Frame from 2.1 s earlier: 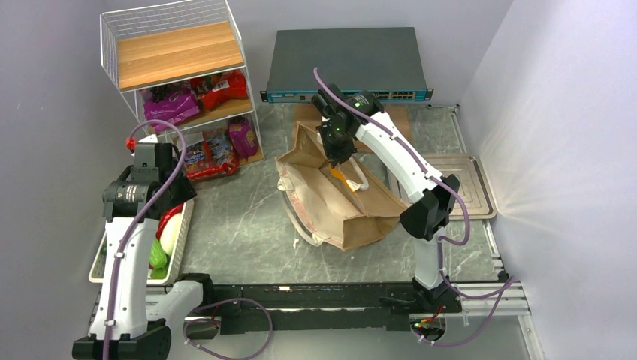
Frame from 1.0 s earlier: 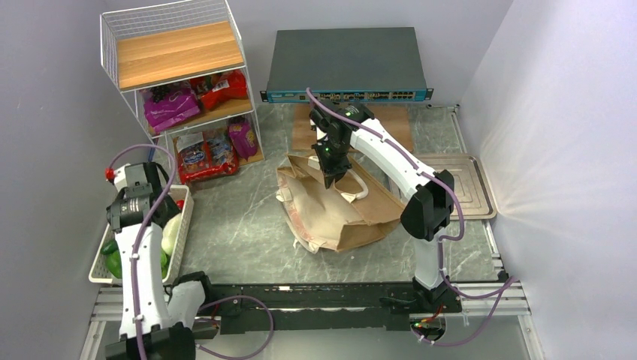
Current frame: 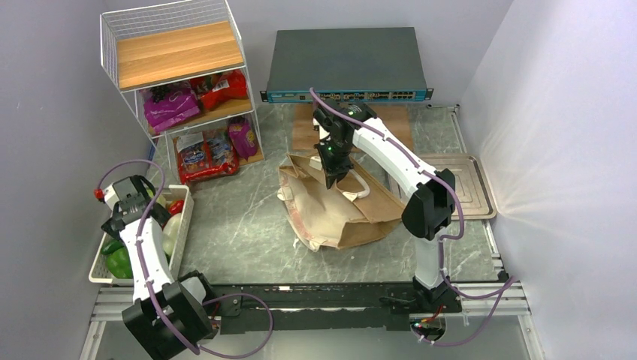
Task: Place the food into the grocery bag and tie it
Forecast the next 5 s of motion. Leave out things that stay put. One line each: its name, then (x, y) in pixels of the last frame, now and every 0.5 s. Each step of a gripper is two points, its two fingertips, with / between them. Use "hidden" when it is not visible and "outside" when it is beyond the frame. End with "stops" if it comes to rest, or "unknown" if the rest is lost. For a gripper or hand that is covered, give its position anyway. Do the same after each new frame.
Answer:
light green gourd: (154, 252) (154, 252) (154, 252) (156, 251) (159, 243) (162, 232) (162, 234) (165, 250) (177, 248) (161, 228) (191, 209)
white vegetable basket: (142, 235) (142, 235) (142, 235) (142, 235) (143, 234) (145, 234) (145, 234) (146, 234) (154, 236) stops
robot's left gripper: (135, 245)/(156, 224) (134, 252)/(156, 229) (134, 254)/(154, 230) (145, 247)/(151, 240) (147, 233)/(155, 225) (146, 226)/(153, 216) (144, 229)/(151, 220) (147, 251)/(153, 241) (168, 250)/(173, 240) (141, 223)/(148, 213) (176, 204)/(184, 195)

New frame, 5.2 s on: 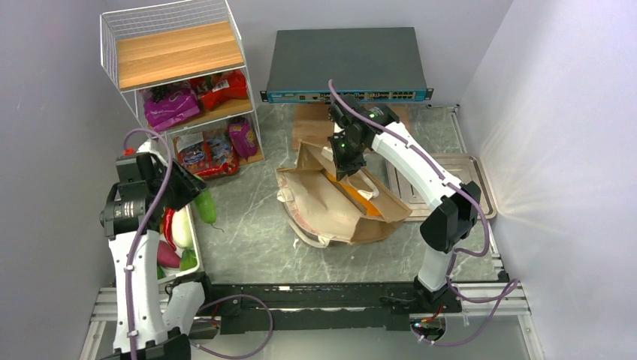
brown grocery bag: (339, 197) (345, 185) (347, 176) (347, 177) (346, 180) (343, 180) (340, 178) stops
light green gourd: (204, 203) (242, 179) (285, 167) (323, 169) (352, 196) (350, 194) (347, 191) stops
long orange food item: (356, 196) (355, 187) (358, 181) (358, 182) (359, 186) (355, 186) stops
robot's left gripper: (198, 192)/(206, 185) (242, 171)/(250, 167) (289, 162)/(296, 157) (313, 153)/(321, 146) (301, 167)/(325, 153) (252, 166)/(279, 157) (181, 199)/(215, 188) (151, 222)/(185, 203) (151, 230)/(180, 208) (146, 235)/(168, 210) (140, 234)/(156, 205)
robot's right gripper: (339, 179)/(339, 179) (344, 166)/(345, 166) (356, 155)/(356, 156) (356, 154)/(357, 155) (356, 165)/(357, 165) (359, 163)/(359, 163) (352, 155)/(352, 156) (348, 158)/(349, 159) stops

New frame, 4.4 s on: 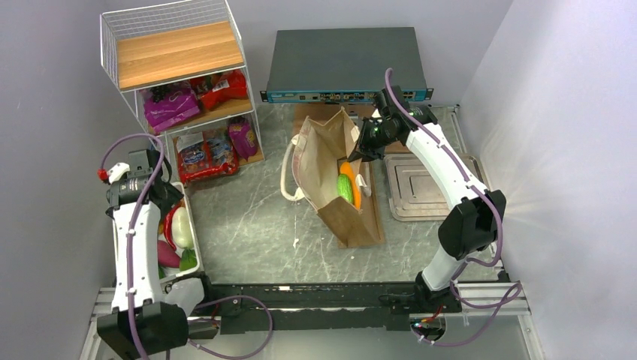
green cabbage: hidden hidden (149, 210) (149, 210) (149, 210) (151, 209) (152, 208) (148, 208) (151, 201) (169, 190) (192, 188)
robot's left gripper: (145, 233)/(169, 207) (140, 236)/(157, 207) (145, 235)/(156, 205) (149, 233)/(153, 204) (152, 236)/(150, 207) (150, 226)/(147, 203) (151, 217)/(150, 206) (139, 209)/(138, 197) (138, 208)/(140, 195) (164, 196)/(170, 184) (183, 198)/(191, 187)

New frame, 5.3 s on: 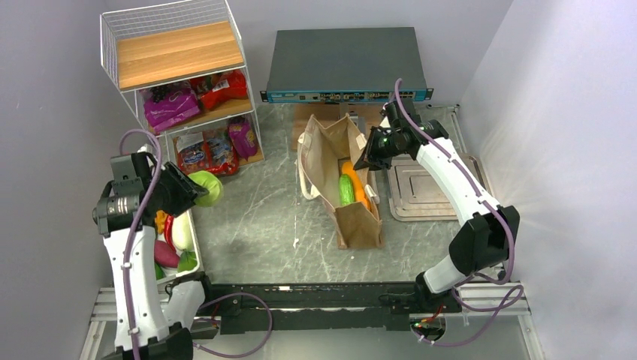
green cabbage: (204, 189) (234, 172) (268, 154) (310, 143) (319, 145) (336, 174) (341, 187) stops
robot's left gripper: (197, 200)/(206, 191) (225, 183)/(233, 178) (256, 165)/(263, 163) (297, 150)/(305, 149) (305, 150)/(314, 148) (306, 156)/(329, 154) (287, 157)/(314, 155) (236, 164)/(266, 158) (209, 190)/(235, 174) (212, 193)/(232, 172) (218, 199)/(231, 176)

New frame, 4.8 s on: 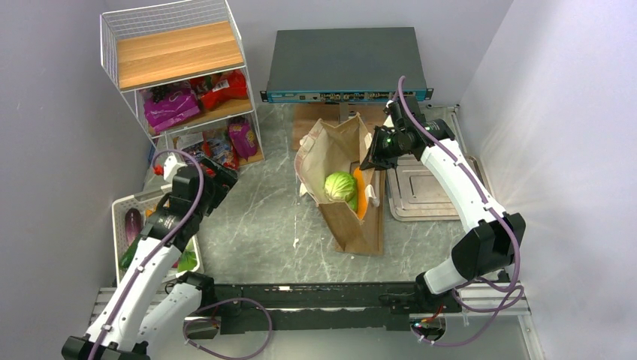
red snack packet: (206, 156) (206, 156) (206, 156) (206, 156) (206, 156) (208, 156) (208, 154) (207, 154) (209, 161) (214, 173) (221, 185)
robot's left gripper: (217, 194)/(235, 172) (214, 201)/(222, 177) (210, 194)/(215, 170) (211, 177)/(215, 154) (210, 177)/(214, 154) (212, 175)/(214, 160) (211, 165)/(211, 165) (208, 158)/(208, 158) (202, 157)/(202, 157) (202, 169)/(202, 169) (211, 172)/(211, 172)
robot's right gripper: (361, 168)/(362, 168) (362, 168)/(363, 168) (366, 168)/(366, 168) (376, 166)/(377, 167) stops

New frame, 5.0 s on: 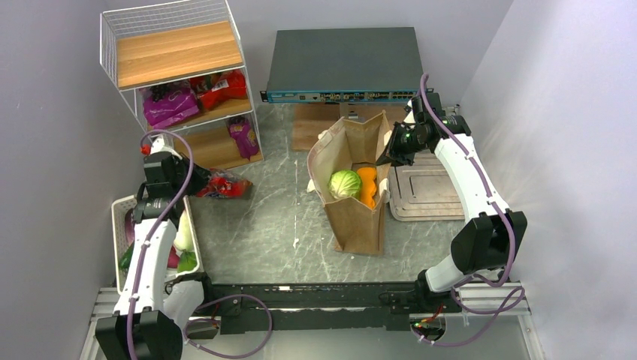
brown grocery bag: (351, 183) (347, 182) (344, 181) (342, 182) (342, 182) (341, 182) (340, 183) stops
green cabbage: (345, 185) (343, 185) (342, 186) (339, 188) (338, 189) (337, 190) (333, 193) (329, 196) hidden hidden hidden
red snack packet: (221, 185) (236, 170) (252, 166) (268, 156) (292, 161) (315, 176) (330, 181) (334, 184) (329, 193) stops
robot's left gripper: (211, 172)/(211, 172) (224, 155)/(224, 155) (240, 148)/(240, 148) (255, 132)/(255, 132) (280, 136)/(280, 136) (316, 148)/(316, 148) (331, 158)/(331, 158) (339, 163)/(339, 163) (332, 150)/(349, 160) (270, 169)/(298, 174) (273, 194)/(297, 189)
robot's right gripper: (377, 163)/(378, 164) (373, 164)/(374, 164) (368, 164)/(369, 164) (363, 164)/(363, 164) (360, 165)/(360, 165) stops

